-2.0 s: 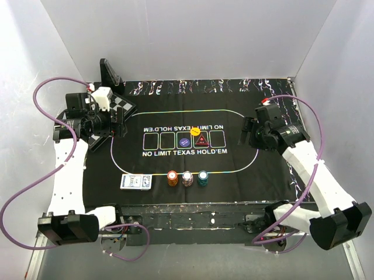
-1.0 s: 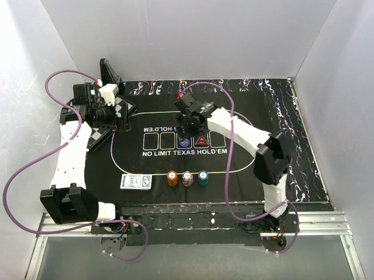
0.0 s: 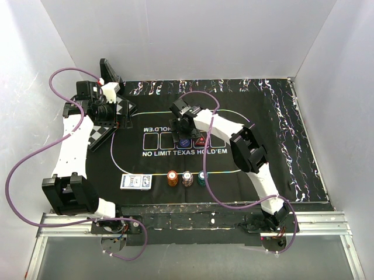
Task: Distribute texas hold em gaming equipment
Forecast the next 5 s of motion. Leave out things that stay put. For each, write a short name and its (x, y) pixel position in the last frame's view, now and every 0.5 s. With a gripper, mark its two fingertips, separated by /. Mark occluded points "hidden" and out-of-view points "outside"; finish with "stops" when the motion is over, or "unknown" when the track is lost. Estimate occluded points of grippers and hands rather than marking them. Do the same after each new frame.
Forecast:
blue round blind button: (185, 142) (171, 143) (157, 144) stops
red and black triangular marker: (202, 141) (202, 141) (202, 141) (202, 141) (202, 141) (202, 141) (206, 139) (212, 137) stops
robot's right gripper: (178, 143)/(191, 140) (180, 145)/(188, 143) (156, 148)/(161, 147) (155, 144)/(165, 144) (173, 135)/(183, 136) (182, 145)/(190, 146) (191, 139)/(198, 140) (194, 129)/(201, 130) (193, 135)/(204, 136) (194, 135)/(199, 135) (194, 125)/(196, 124)

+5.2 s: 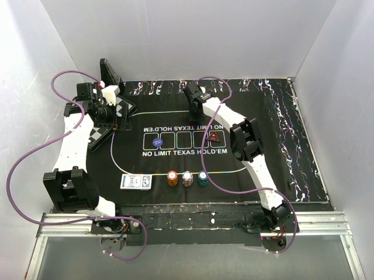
red and black triangular marker: (213, 138) (213, 138) (214, 139) (217, 143) (219, 144) (221, 145) (224, 149) (232, 157) (239, 167) (239, 167) hidden
robot's left gripper: (112, 126)/(131, 128) (110, 128)/(129, 128) (108, 127)/(127, 128) (107, 128)/(127, 130) (107, 129)/(127, 132) (106, 130)/(126, 133) (106, 130)/(125, 133) (104, 130)/(124, 134) (105, 133)/(125, 136) (110, 142)/(130, 144) (110, 143)/(130, 145)
robot's right gripper: (195, 121)/(197, 121) (197, 123)/(205, 123) (209, 133)/(218, 132) (212, 138)/(223, 137) (206, 142)/(215, 140) (215, 144)/(223, 143) (209, 139)/(217, 137) (221, 152)/(229, 152) (229, 159)/(238, 159) (176, 145)/(193, 140) (165, 172)/(180, 164)

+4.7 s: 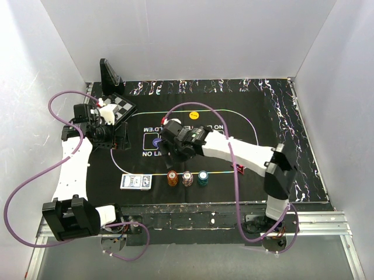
small stack of orange chips: (172, 176) (172, 176) (172, 176) (172, 176) (172, 176) (172, 176) hidden (150, 156) (150, 154) (152, 151) (153, 151)
robot's left gripper: (111, 144)/(130, 146) (110, 143)/(130, 145) (110, 143)/(129, 145) (108, 142)/(127, 144) (106, 142)/(126, 143) (106, 142)/(126, 143) (104, 138)/(124, 139) (103, 134)/(123, 135) stops
robot's right gripper: (169, 164)/(185, 157) (164, 174)/(179, 165) (165, 178)/(178, 171) (166, 179)/(175, 173) (167, 181)/(176, 175) (169, 179)/(176, 175) (159, 162)/(166, 158) (150, 161)/(156, 158) (147, 154)/(153, 151) (150, 152)/(156, 149) (146, 153)/(157, 148)

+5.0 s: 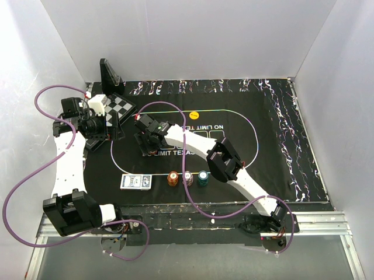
small stack of orange chips: (172, 177) (172, 177) (172, 177) (172, 177) (172, 177) (172, 177) (172, 177) (172, 177) (172, 176) hidden (203, 124)
robot's right gripper: (146, 154)/(157, 148) (151, 148)/(165, 141) (166, 178)/(179, 168) (164, 183)/(178, 173) (166, 184)/(177, 176) (169, 184)/(177, 178) (168, 182)/(175, 176) (168, 181)/(175, 176) (169, 173)/(176, 169) (182, 130)/(190, 127) (200, 125)/(207, 124)

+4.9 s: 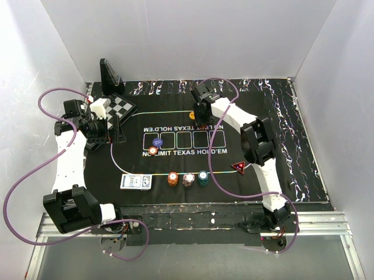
robot's right gripper: (200, 126)/(207, 125) (205, 121)/(212, 121) (202, 120)/(209, 120) (198, 119)/(212, 118) (168, 147)/(183, 139) (165, 172)/(179, 162) (165, 181)/(178, 170) (167, 183)/(179, 173) (169, 183)/(177, 177) (169, 182)/(176, 177) (170, 173)/(176, 169)

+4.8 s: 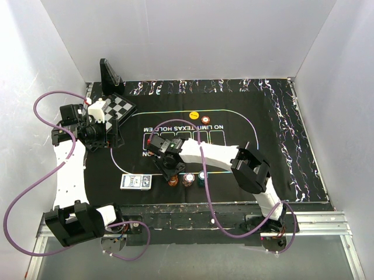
small stack of orange chips: (172, 176) (192, 174) (211, 172) (227, 170) stops
robot's right gripper: (169, 179)/(176, 174) (189, 155)/(197, 153) (221, 168)/(229, 168) (224, 170)/(232, 170) (221, 169)/(234, 170) (203, 149)/(220, 148) (183, 174)/(198, 165) (180, 182)/(192, 171) (179, 183)/(191, 172) stops

